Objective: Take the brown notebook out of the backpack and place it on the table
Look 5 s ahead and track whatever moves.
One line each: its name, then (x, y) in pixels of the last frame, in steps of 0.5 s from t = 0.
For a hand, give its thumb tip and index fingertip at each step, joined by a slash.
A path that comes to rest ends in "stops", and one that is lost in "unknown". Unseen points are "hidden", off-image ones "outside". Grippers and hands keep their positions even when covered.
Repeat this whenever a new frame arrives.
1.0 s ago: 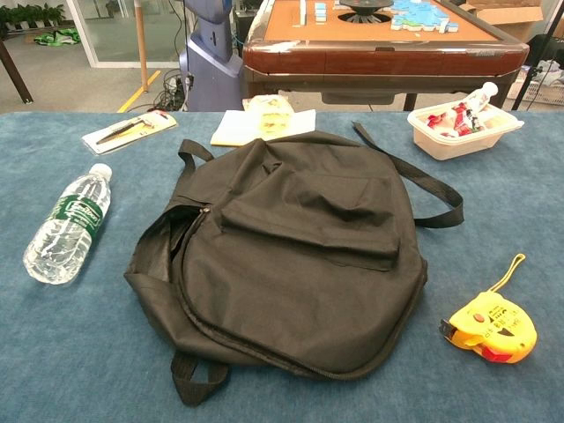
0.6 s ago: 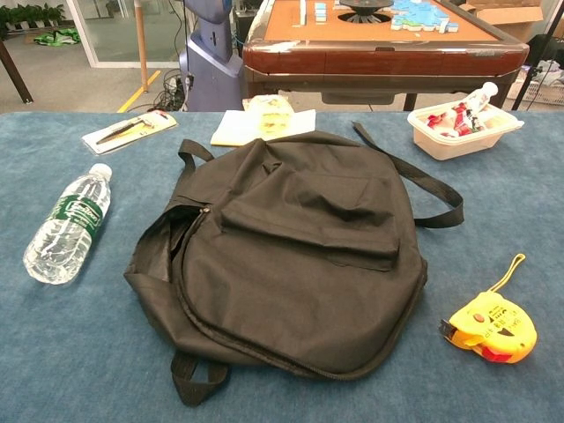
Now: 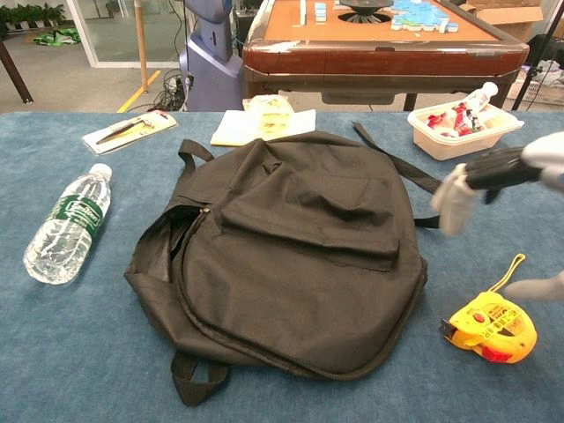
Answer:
black backpack: (284, 255) (284, 255) (284, 255) (283, 254) (280, 253) (275, 251) (273, 248) (273, 234) (273, 227) (273, 225) (273, 222)
left robot hand: outside outside outside outside outside outside outside outside (138, 246)/(158, 224) (174, 271)/(217, 239) (187, 290)/(251, 243)
right robot hand: (506, 291)/(449, 233) (454, 295)/(367, 198) (447, 279)/(368, 197) (408, 297)/(327, 219) (379, 302)/(310, 240) (361, 274)/(340, 271) (358, 227)/(344, 212) (358, 163)/(351, 129) (361, 156)/(358, 122) (362, 153)/(361, 121) (365, 151)/(363, 120)

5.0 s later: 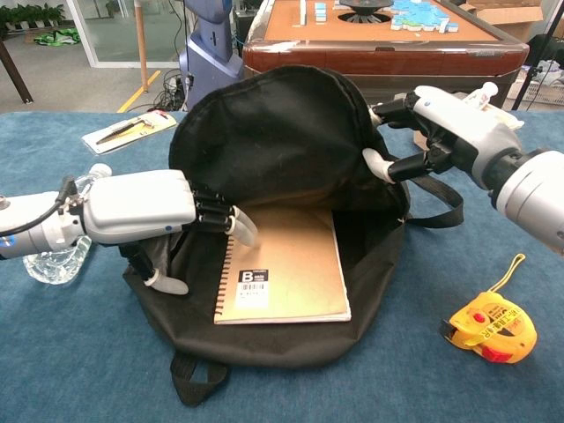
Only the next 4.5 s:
black backpack: (273, 222) (273, 226) (272, 227) (276, 223) (279, 220) (281, 223) (283, 248) stops
brown spiral notebook: (282, 266) (282, 266) (283, 266) (300, 256) (290, 234) (245, 203) (117, 78) (94, 62) (160, 144) (183, 169)
left robot hand: (187, 290)/(251, 243) (201, 286)/(269, 240) (219, 290)/(286, 238) (242, 273)/(289, 241) (238, 221)/(265, 215) (194, 143)/(220, 121) (42, 11)/(64, 0) (42, 0)/(66, 0) (102, 84)/(124, 46) (56, 98)/(69, 36)
right robot hand: (365, 151)/(363, 120) (359, 156)/(358, 124) (352, 158)/(351, 127) (357, 151)/(355, 122) (364, 146)/(363, 118) (371, 151)/(370, 123) (369, 207)/(352, 178) (413, 273)/(351, 165) (485, 193)/(444, 66) outside

